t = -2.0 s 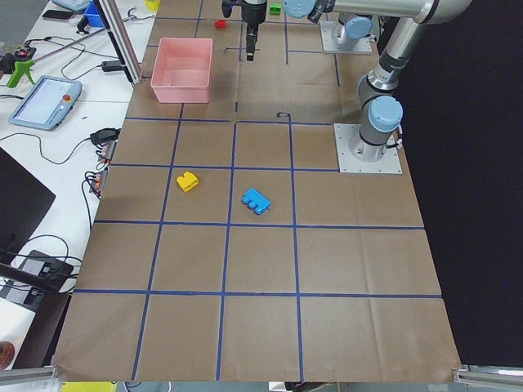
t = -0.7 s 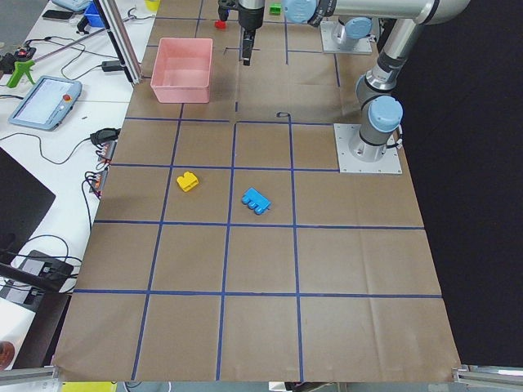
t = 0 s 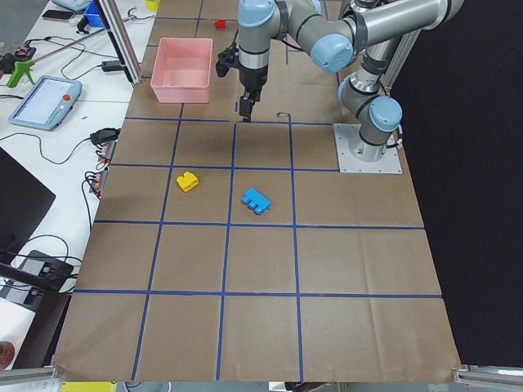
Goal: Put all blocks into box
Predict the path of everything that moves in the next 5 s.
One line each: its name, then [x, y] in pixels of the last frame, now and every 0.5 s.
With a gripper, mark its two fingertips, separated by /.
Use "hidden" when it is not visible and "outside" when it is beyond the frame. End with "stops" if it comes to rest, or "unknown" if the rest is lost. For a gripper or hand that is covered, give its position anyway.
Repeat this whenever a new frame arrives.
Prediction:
blue block: [256, 201] [256, 201] [256, 201] [256, 201] [256, 201] [256, 201] [256, 201] [256, 201] [252, 197] [239, 182] [227, 166]
robot's left gripper: [247, 121]/[256, 102] [257, 160]/[272, 140] [247, 183]/[263, 165] [240, 198]/[255, 181] [239, 202]/[254, 186] [240, 204]/[256, 189] [243, 206]/[259, 191] [249, 208]/[260, 197] [249, 208]/[259, 198] [243, 206]/[254, 196] [219, 177]/[230, 167]
robot's right gripper: outside outside outside outside outside outside outside outside [274, 4]/outside [272, 8]/outside [274, 10]/[275, 1]

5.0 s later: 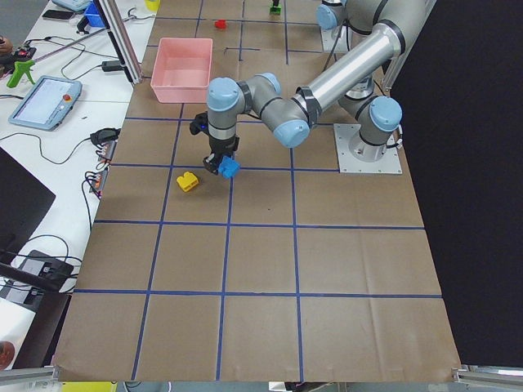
blue block: [226, 165] [203, 118] [185, 78] [180, 63] [181, 73] [183, 82] [183, 82] [183, 82] [183, 82] [183, 82] hidden
green block: [275, 9] [275, 8] [275, 8] hidden hidden hidden hidden hidden hidden [195, 7] [185, 27]
robot's left gripper: [216, 174]/[227, 163] [191, 129]/[199, 117] [180, 85]/[183, 74] [178, 70]/[180, 59] [179, 78]/[179, 67] [176, 75]/[177, 60] [170, 65]/[170, 49] [167, 88]/[170, 70] [173, 127]/[178, 107] [171, 148]/[177, 128] [166, 162]/[169, 141]
robot's right gripper: [274, 11]/[275, 2] [276, 12]/[277, 3] [275, 10]/[276, 4] outside outside outside outside outside outside [194, 15]/[198, 10] [184, 39]/[187, 34]

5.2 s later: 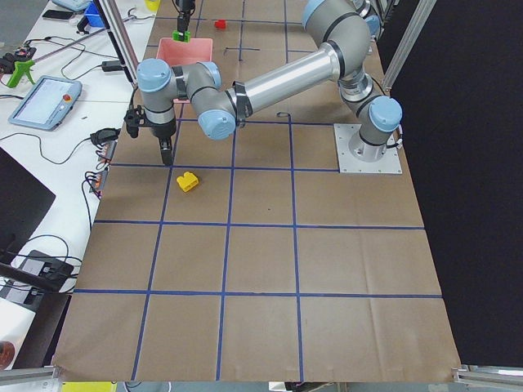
yellow block: [187, 181] [187, 181] [187, 181] [187, 181] [187, 182] [187, 182] [183, 178] [171, 165] [165, 125] [167, 84] [176, 82]
green block: [181, 36] [185, 56] [187, 69] stops
robot's left gripper: [170, 165]/[167, 144] [190, 173]/[175, 157] [194, 182]/[177, 168] [190, 187]/[174, 173] [192, 187]/[177, 173] [194, 188]/[179, 175] [192, 186]/[182, 177] [181, 177]/[171, 167] [163, 127]/[156, 116] [173, 81]/[170, 70] [181, 71]/[180, 60]
robot's right gripper: [183, 41]/[185, 36] [181, 38]/[184, 29] [187, 3]/outside outside [217, 6]/outside [219, 20]/[219, 9] [223, 29]/[222, 19] [225, 30]/[224, 21] [225, 28]/[224, 23] [224, 17]/[224, 13] [223, 0]/outside

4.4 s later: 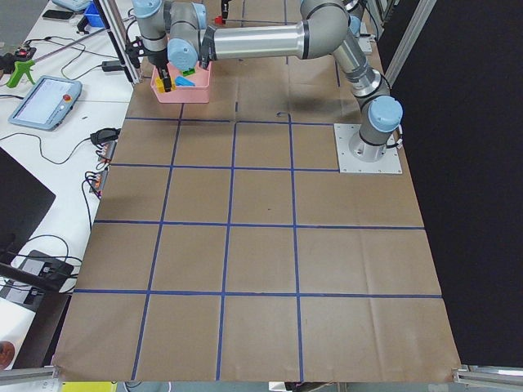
yellow block: [164, 84] [173, 83] [182, 81] hidden hidden hidden hidden [200, 87] stops
red block: [220, 20] hidden hidden hidden hidden hidden hidden [197, 79] stops
robot's left gripper: [169, 90]/[165, 78] [179, 70]/[178, 60] [182, 74]/[181, 64] [177, 69]/[177, 54] [176, 85]/[177, 67] [205, 81]/[206, 64] [225, 65]/[226, 48] [231, 65]/[233, 48] stops
robot's right gripper: [224, 22]/[224, 19] [224, 3]/outside outside outside [198, 14]/[198, 11] [183, 36]/[183, 32] [183, 39]/[182, 28] [200, 19]/[199, 8] outside outside outside

